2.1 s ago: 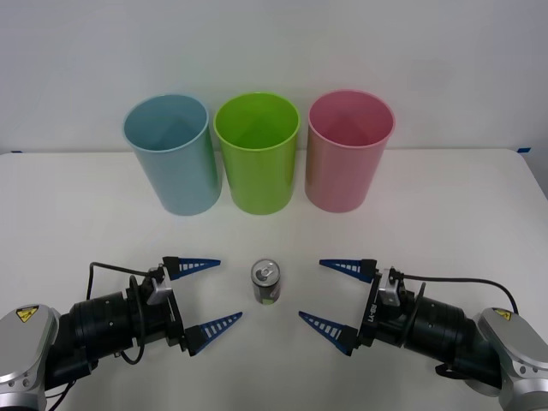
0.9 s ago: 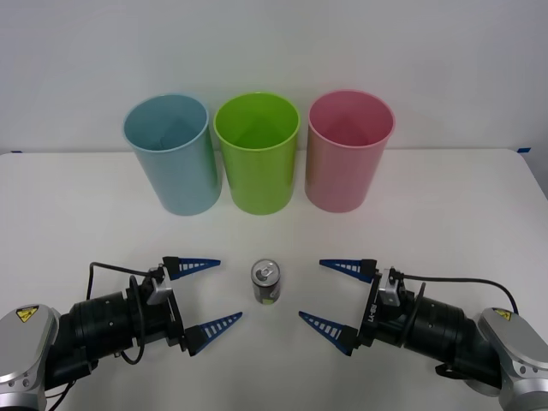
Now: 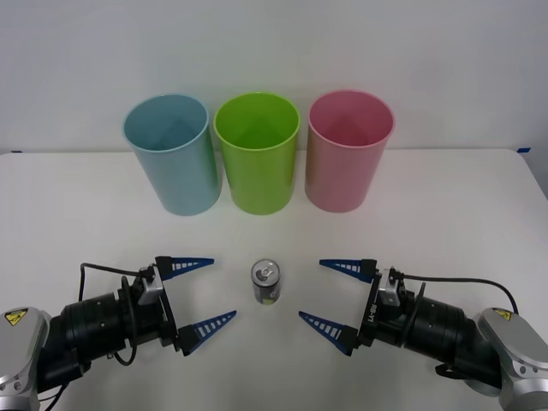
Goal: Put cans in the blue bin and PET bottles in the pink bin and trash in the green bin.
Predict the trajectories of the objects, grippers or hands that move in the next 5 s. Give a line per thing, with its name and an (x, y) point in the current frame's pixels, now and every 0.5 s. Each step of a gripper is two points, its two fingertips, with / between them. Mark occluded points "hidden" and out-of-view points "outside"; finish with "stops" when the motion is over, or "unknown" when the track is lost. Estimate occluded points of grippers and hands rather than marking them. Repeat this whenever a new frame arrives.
left gripper: (214, 260)/(236, 312) (203, 264)/(224, 316) (198, 264)/(217, 315) (185, 266)/(204, 316) (162, 272)/(180, 321) (134, 280)/(151, 329) (120, 287)/(136, 337) (107, 295)/(123, 347) (93, 306)/(109, 361) (79, 317)/(96, 375) (69, 325)/(87, 385)

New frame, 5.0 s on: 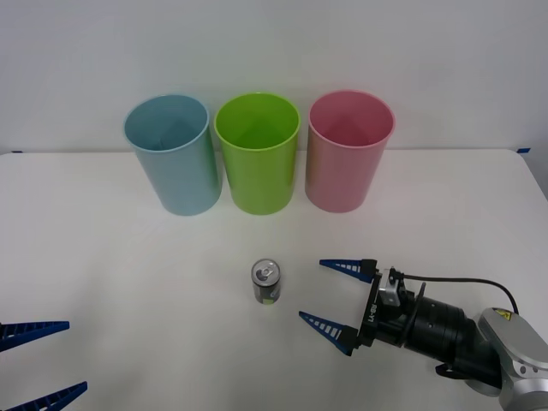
right gripper: (319, 262)/(299, 313) (319, 262)/(299, 313) (319, 262)/(299, 313) (319, 264)/(299, 315) (320, 272)/(299, 323) (321, 278)/(300, 328) (323, 274)/(301, 324) (321, 270)/(300, 322) (318, 268)/(296, 320) (313, 264)/(291, 315) (307, 264)/(284, 314)

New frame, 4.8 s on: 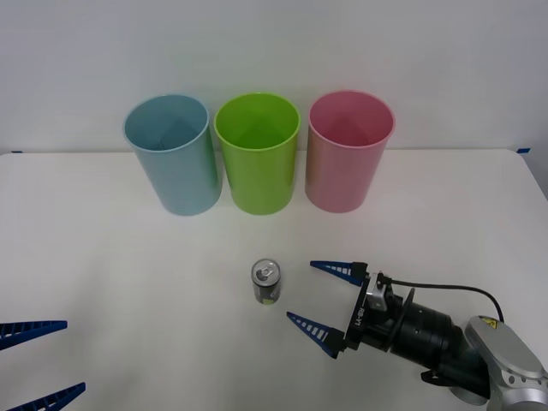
right gripper: (310, 263)/(287, 313) (304, 264)/(280, 315) (295, 263)/(270, 313) (288, 262)/(262, 310) (284, 261)/(255, 308) (277, 260)/(248, 307) (272, 256)/(242, 302) (270, 255)/(241, 299) (268, 258)/(243, 296) (268, 264)/(251, 290) (267, 268)/(258, 284)

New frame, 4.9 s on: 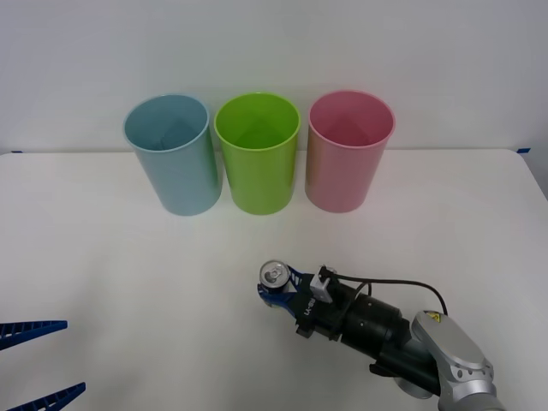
silver and black drink can: (274, 284) (274, 277) (275, 270) (264, 246) (246, 211) (223, 173) (199, 129) (176, 86) (159, 62) (154, 52) (158, 51)
right gripper: (267, 269)/(259, 285) (265, 264)/(257, 280) (264, 258)/(255, 276) (253, 234)/(244, 251) (236, 197)/(227, 212) (214, 158)/(204, 170) (188, 113)/(178, 124) (164, 68)/(154, 78) (146, 43)/(136, 53) (143, 36)/(131, 44) (149, 38)/(137, 45)

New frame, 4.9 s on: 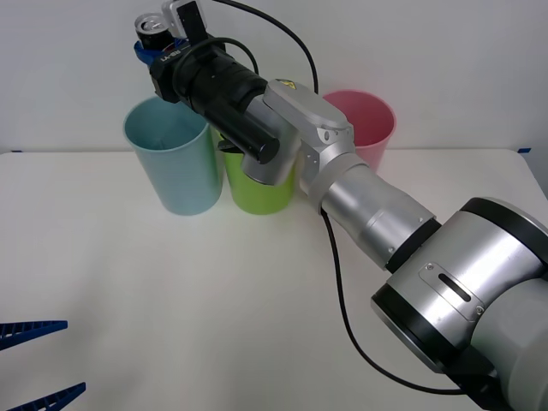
silver and black drink can: (158, 50) (155, 60) (151, 70) (152, 94) (155, 127) hidden hidden hidden hidden hidden hidden
right gripper: (149, 37)/(137, 44) (146, 47)/(134, 54) (143, 57)/(131, 64) (149, 57)/(124, 70) (161, 50)/(115, 73) (167, 46)/(110, 75) (153, 36)/(91, 69) (161, 32)/(104, 72) (224, 68)/(177, 116) (285, 134)/(249, 189) (321, 197)/(294, 258)

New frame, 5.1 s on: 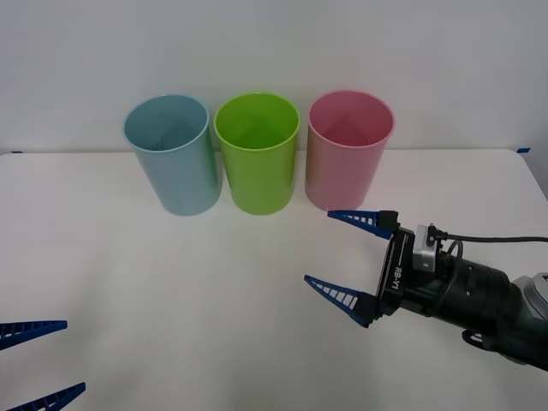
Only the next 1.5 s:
right gripper: (328, 213)/(304, 277) (350, 252)/(336, 317) (362, 261)/(350, 325) (366, 268)/(354, 331)

